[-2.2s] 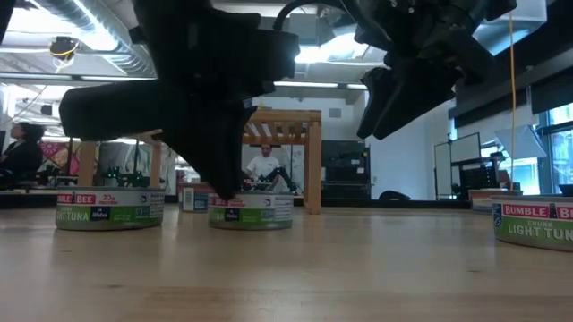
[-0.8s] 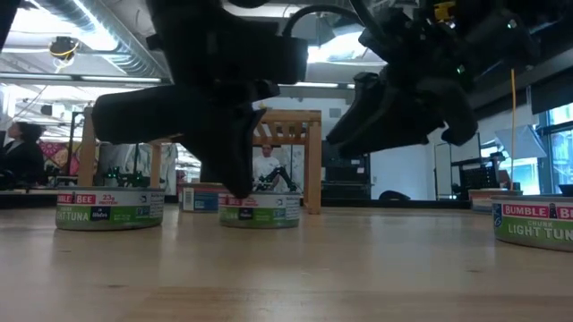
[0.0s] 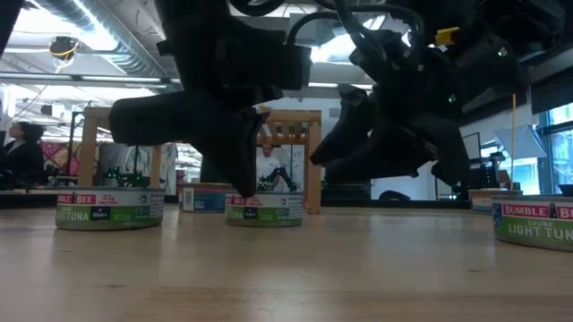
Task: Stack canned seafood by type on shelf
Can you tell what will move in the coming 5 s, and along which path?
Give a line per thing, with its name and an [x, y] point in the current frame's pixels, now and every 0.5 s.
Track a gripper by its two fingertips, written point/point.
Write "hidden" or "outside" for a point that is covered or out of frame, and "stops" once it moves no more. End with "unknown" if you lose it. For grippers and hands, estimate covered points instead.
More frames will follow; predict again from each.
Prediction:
green-label tuna can: [263, 210] [276, 207] [283, 200] [294, 195] [300, 194] [302, 194] [305, 193] [309, 193] stops
robot's left gripper: [248, 193]/[248, 193] [264, 189]/[264, 189] [278, 179]/[278, 179] [288, 166]/[288, 166] [297, 165]/[297, 165] [299, 165]/[299, 165] [306, 162]/[306, 162] [312, 162]/[312, 162] stops
robot's right gripper: [325, 181]/[311, 163] [329, 210]/[313, 183] [333, 204]/[316, 171] [336, 199]/[319, 165] [335, 194]/[321, 162] [336, 200]/[323, 168] [326, 204]/[317, 171] [327, 204]/[317, 171] [329, 206]/[319, 173] [330, 205]/[321, 171] [331, 210]/[319, 176]

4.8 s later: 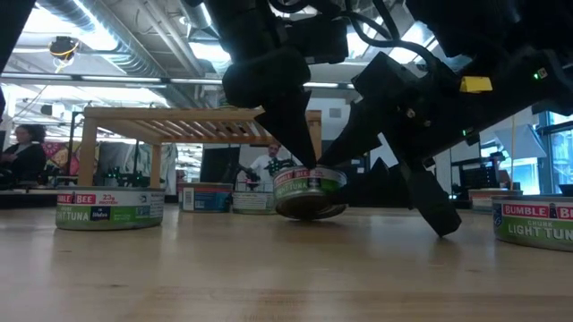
green-label tuna can: [311, 192] [312, 191] [313, 189] [309, 188] [309, 167] [311, 107] [309, 72] [305, 83] [292, 86] [296, 97] [296, 97]
robot's left gripper: [312, 163]/[312, 163] [314, 155]/[314, 155] [319, 152]/[319, 152] [317, 153]/[317, 153] [270, 99]/[269, 98] [224, 41]/[224, 41] [262, 20]/[262, 20] [292, 48]/[292, 48] [301, 63]/[301, 63] [296, 76]/[296, 76] [307, 83]/[307, 83]
robot's right gripper: [331, 208]/[320, 174] [330, 206]/[320, 172] [327, 204]/[319, 178] [320, 198]/[314, 177] [317, 180]/[311, 160] [323, 87]/[322, 72] [311, 78]/[311, 64] [309, 89]/[308, 76] [296, 90]/[295, 78] [301, 102]/[300, 90] [300, 105]/[298, 93]

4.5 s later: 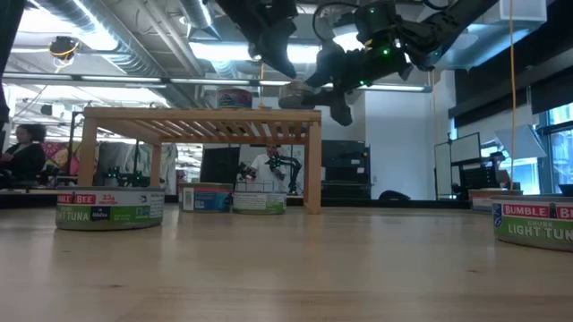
green-label tuna can: [296, 97] [296, 97] [295, 98] [295, 98] [296, 98] [298, 98] [320, 120] [374, 176] [409, 201] [419, 203] [419, 203]
robot's left gripper: [296, 76]/[296, 76] [307, 83]/[307, 83] [305, 84]/[305, 84] [306, 89]/[306, 89] [306, 93]/[306, 93] [304, 95]/[304, 95] [302, 95]/[302, 95] [299, 98]/[299, 98] [304, 93]/[304, 93] [300, 78]/[300, 78] [283, 68]/[283, 68]
robot's right gripper: [301, 102]/[300, 90] [300, 105]/[298, 93] [299, 104]/[298, 92] [299, 104]/[297, 92] [299, 104]/[297, 92] [298, 106]/[296, 88] [298, 103]/[296, 85] [330, 64]/[333, 51] [360, 54]/[366, 44] [380, 81]/[386, 72] [390, 100]/[395, 94]

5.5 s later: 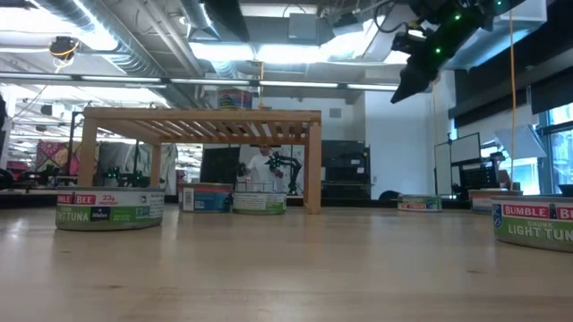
green-label tuna can: [419, 203] [419, 203] [419, 203] [419, 203] [419, 203] [419, 203] [419, 203] [403, 204] [388, 205] [379, 208] [379, 209]
robot's left gripper: [247, 41]/[247, 41] [195, 29]/[195, 29] [178, 4]/[178, 4] [215, 11]/[215, 11] [223, 40]/[223, 40] [223, 41]/[223, 41] [236, 34]/[236, 34] [240, 32]/[240, 32] [278, 61]/[278, 61] [325, 131]/[324, 132] [361, 170]/[354, 181]
robot's right gripper: [392, 102]/[396, 96] [385, 100]/[386, 97] [382, 96]/[383, 96] [400, 135]/[401, 133] [405, 171]/[409, 169] [414, 182]/[421, 183] [418, 191]/[426, 193] [414, 196]/[421, 204] [391, 196]/[395, 207] [385, 195]/[385, 207] [388, 194]/[388, 208]

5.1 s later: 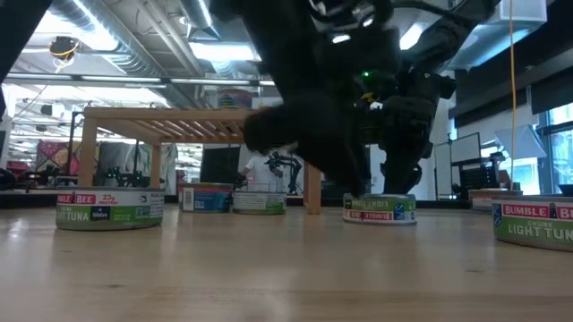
green-label tuna can: [380, 209] [380, 209] [381, 209] [381, 207] [382, 205] [383, 202] [386, 200] [386, 197] [372, 206] [364, 212] [364, 212]
robot's left gripper: [365, 179]/[358, 192] [366, 179]/[359, 197] [373, 175]/[370, 190] [372, 199]/[367, 217] [380, 181]/[378, 201] [383, 169]/[382, 187] [384, 166]/[383, 181] [385, 155]/[383, 171] [380, 139]/[380, 153] [360, 111]/[361, 119] [347, 152]/[345, 152]
robot's right gripper: [388, 194]/[387, 208] [389, 194]/[389, 208] [388, 193]/[388, 207] [388, 192]/[388, 207] [389, 191]/[388, 206] [391, 191]/[389, 206] [397, 187]/[393, 202] [399, 185]/[394, 201] [402, 182]/[395, 200] [402, 186]/[395, 202] [391, 177]/[385, 196]

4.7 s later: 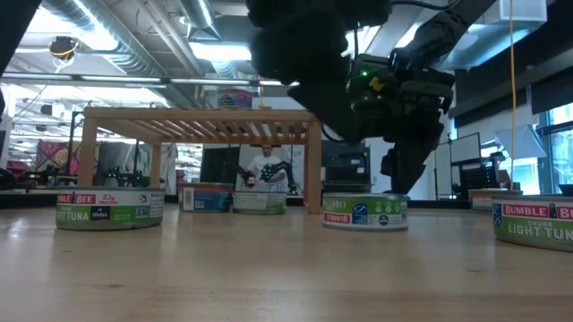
green-label tuna can: [364, 212] [364, 212] [364, 212] [363, 212] [362, 212] [361, 212] [361, 213] [357, 213] [352, 208] [345, 191] [333, 185]
robot's left gripper: [355, 138]/[355, 140] [333, 169]/[332, 169] [338, 197]/[338, 197] [337, 223]/[336, 223] [342, 183]/[342, 183] [328, 206]/[328, 206] [327, 214]/[327, 214] [329, 215]/[329, 215] [320, 219]/[319, 219] [310, 224]/[310, 224] [300, 233]/[300, 233]
robot's right gripper: [404, 181]/[397, 199] [383, 174]/[379, 194] [382, 174]/[376, 193] [377, 163]/[371, 186] [378, 176]/[374, 194] [378, 172]/[373, 192] [379, 171]/[374, 192] [383, 183]/[375, 209] [378, 150]/[372, 188] [378, 105]/[369, 154] [374, 91]/[365, 145]

